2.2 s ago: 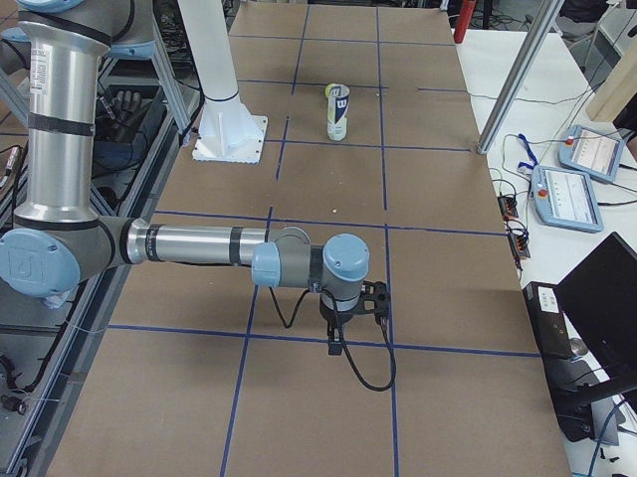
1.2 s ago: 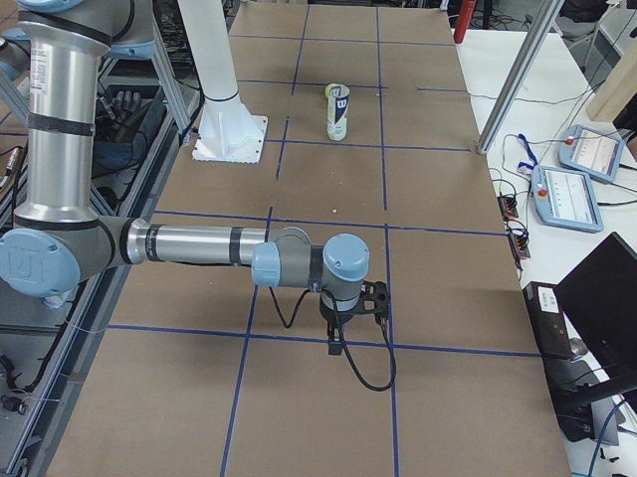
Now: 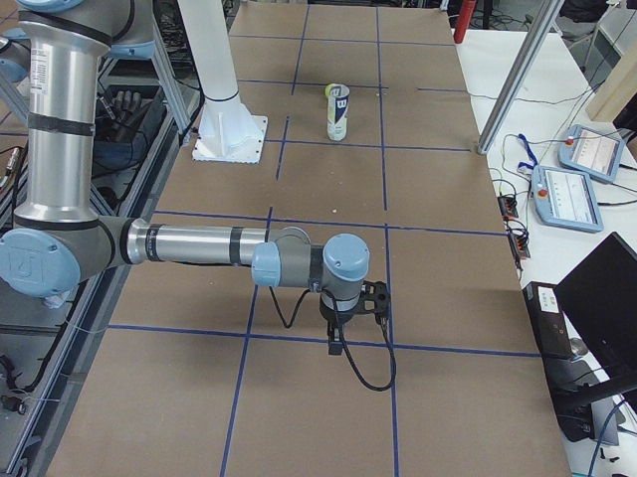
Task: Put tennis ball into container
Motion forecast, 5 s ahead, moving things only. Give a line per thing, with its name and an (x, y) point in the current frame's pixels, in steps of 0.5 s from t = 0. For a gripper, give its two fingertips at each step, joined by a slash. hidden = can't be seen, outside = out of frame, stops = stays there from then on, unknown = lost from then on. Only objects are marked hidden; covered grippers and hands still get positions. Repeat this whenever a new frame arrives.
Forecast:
robot's left gripper: outside outside (367, 3)/(365, 10) (362, 23)/(362, 30) (357, 50)/(359, 58) (349, 70)/(353, 80) (344, 81)/(347, 92) (338, 86)/(341, 97) (336, 87)/(338, 97) (332, 91)/(334, 101) (331, 93)/(334, 104)

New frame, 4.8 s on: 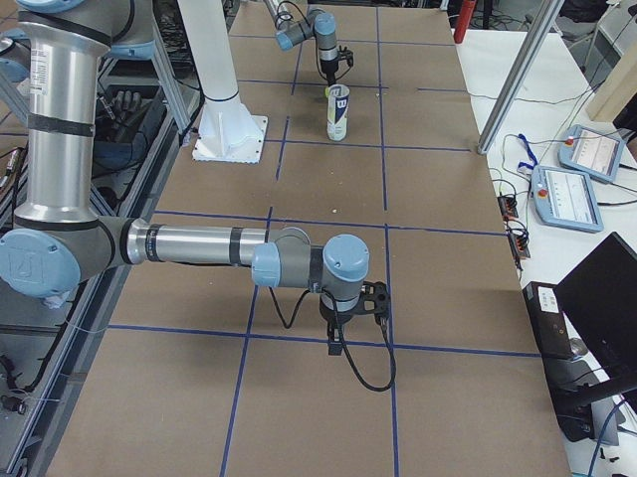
yellow tennis ball: (332, 91) (332, 91) (332, 91) (333, 77) (335, 59) (336, 49) (339, 57) (342, 65) (342, 74) (340, 86) (339, 93)
robot's left gripper: (332, 93)/(334, 103) (331, 94)/(333, 104) (332, 96)/(333, 103) (332, 87)/(333, 94) (333, 61)/(335, 67) (332, 50)/(334, 57) (336, 59)/(340, 67) (340, 73)/(345, 82) (338, 81)/(343, 90) stops

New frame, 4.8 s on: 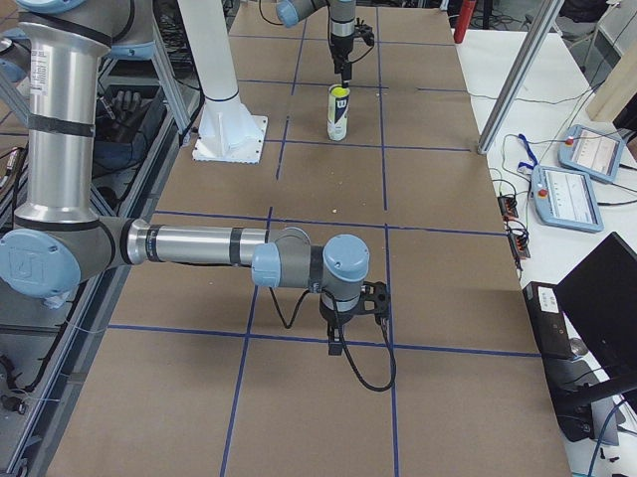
robot's left gripper: (337, 78)/(344, 91) (337, 75)/(344, 87) (349, 59)/(351, 71) (371, 34)/(370, 45) (385, 6)/(381, 17) outside/(377, 1) outside outside stops

